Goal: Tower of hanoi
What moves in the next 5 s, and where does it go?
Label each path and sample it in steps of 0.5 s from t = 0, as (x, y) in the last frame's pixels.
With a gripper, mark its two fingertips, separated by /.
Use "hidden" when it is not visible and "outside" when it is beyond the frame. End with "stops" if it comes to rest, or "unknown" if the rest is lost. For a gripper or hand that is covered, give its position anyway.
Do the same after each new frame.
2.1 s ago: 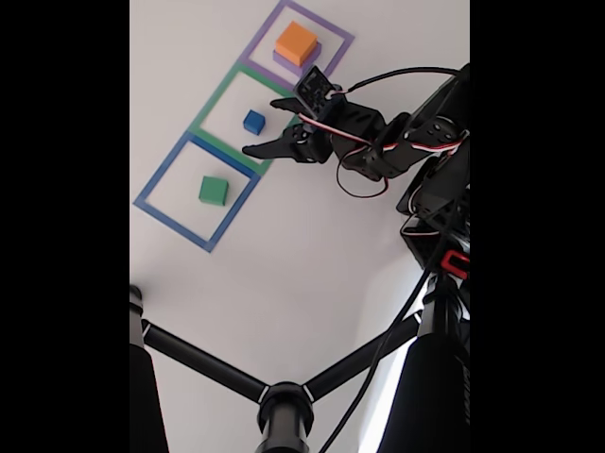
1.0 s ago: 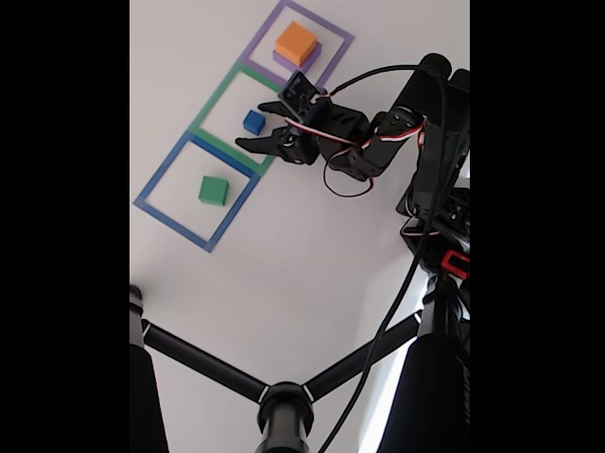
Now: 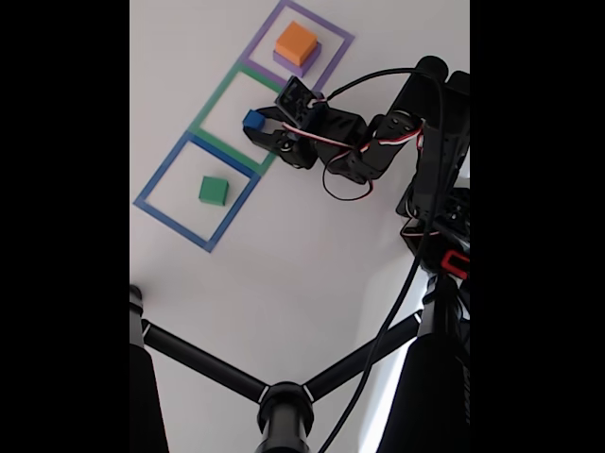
small blue cube: (253, 120) (245, 114) (245, 127) (248, 143) (242, 161) (212, 181) (206, 181) (211, 176) (213, 178) (215, 178) (215, 184)
black robot gripper: (255, 110)/(244, 129) (246, 104)/(235, 125) (245, 115)/(236, 139) (247, 131)/(239, 158) (241, 148)/(235, 177) (210, 169)/(204, 194) (203, 170)/(197, 193) (208, 165)/(203, 188) (210, 166)/(205, 189) (212, 167)/(207, 190) (211, 173)/(207, 195)

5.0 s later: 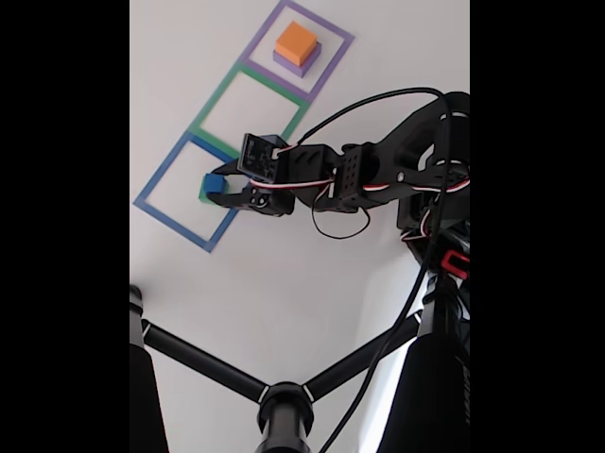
black robot gripper: (211, 173)/(207, 195) (213, 174)/(209, 196) (209, 173)/(204, 201) (208, 173)/(202, 213) (212, 145)/(204, 187) (297, 78)/(277, 119) (327, 55)/(304, 88) (337, 46)/(314, 69) (332, 53)/(297, 78) (336, 51)/(293, 80) (337, 46)/(288, 80)

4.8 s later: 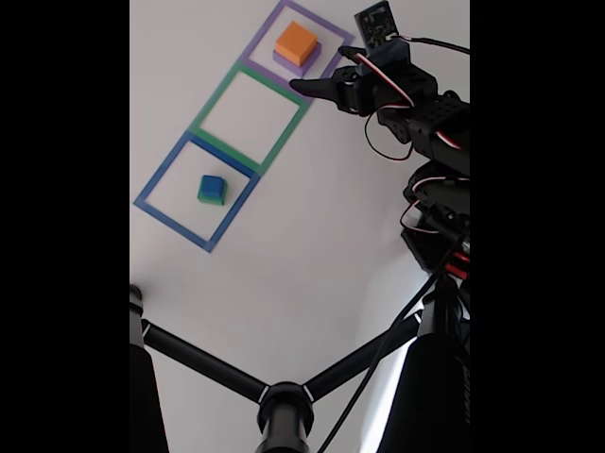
orange block: (296, 43) (296, 43) (296, 43) (296, 43) (296, 43) (296, 43) (297, 42) (293, 39) (288, 35) (283, 33) (300, 42)
black robot gripper: (338, 50)/(290, 83) (336, 41)/(285, 75) (329, 29)/(278, 63) (326, 29)/(277, 62) (322, 28)/(275, 60) (316, 31)/(274, 61) (315, 33)/(280, 54) (310, 32)/(278, 51) (305, 30)/(274, 51) (305, 25)/(272, 51) (326, 29)/(291, 65)

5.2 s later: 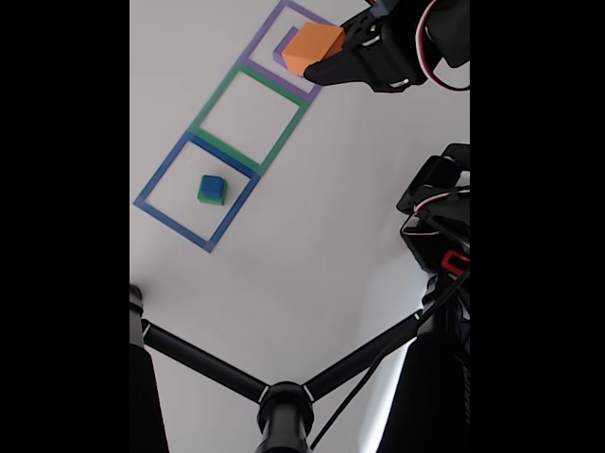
orange block: (313, 49) (283, 70) (262, 88) (257, 96) (257, 107) (258, 114) stops
black robot gripper: (340, 33)/(304, 74) (305, 54)/(276, 92) (281, 75)/(254, 107) (275, 85)/(249, 115) (274, 94)/(250, 125) (273, 104)/(251, 132) (271, 104)/(250, 132) (271, 104)/(250, 133) (268, 103)/(245, 139) (267, 84)/(239, 123) (294, 75)/(275, 114)

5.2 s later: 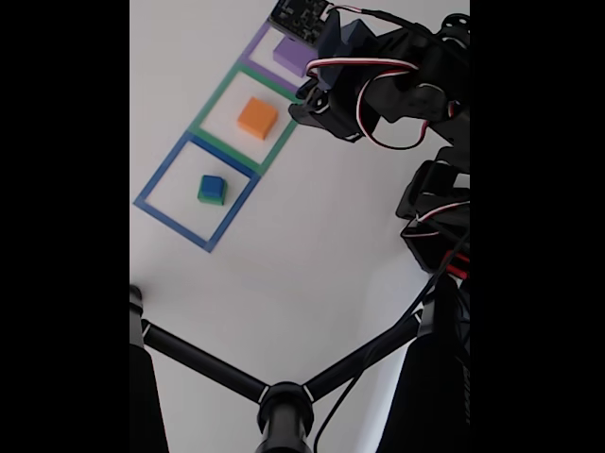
black robot gripper: (305, 72)/(289, 110) (285, 102)/(273, 144) (265, 133)/(257, 177) (245, 163)/(241, 210) (233, 162)/(226, 223) (226, 157)/(218, 224) (220, 158)/(212, 225) (213, 166)/(207, 231) (209, 171)/(204, 233) (206, 174)/(200, 223) (206, 176)/(200, 207)

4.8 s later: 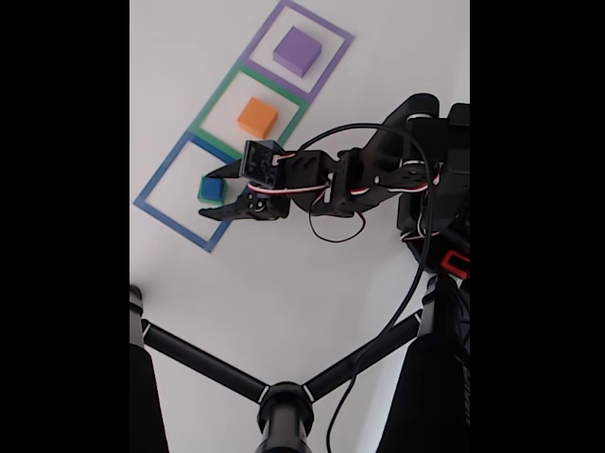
small blue cube: (212, 189) (212, 188) (207, 190) (210, 166) (245, 108) (291, 56) (311, 33) (313, 29) (314, 25) (311, 28) (306, 34)
black robot gripper: (205, 176)/(199, 212) (206, 176)/(201, 200) (201, 178)/(197, 202) (208, 154)/(200, 180) (250, 92)/(234, 125) (300, 40)/(277, 75) (321, 19)/(295, 50) (321, 18)/(297, 42) (322, 17)/(299, 34) (319, 21)/(296, 34) (313, 27)/(291, 39)

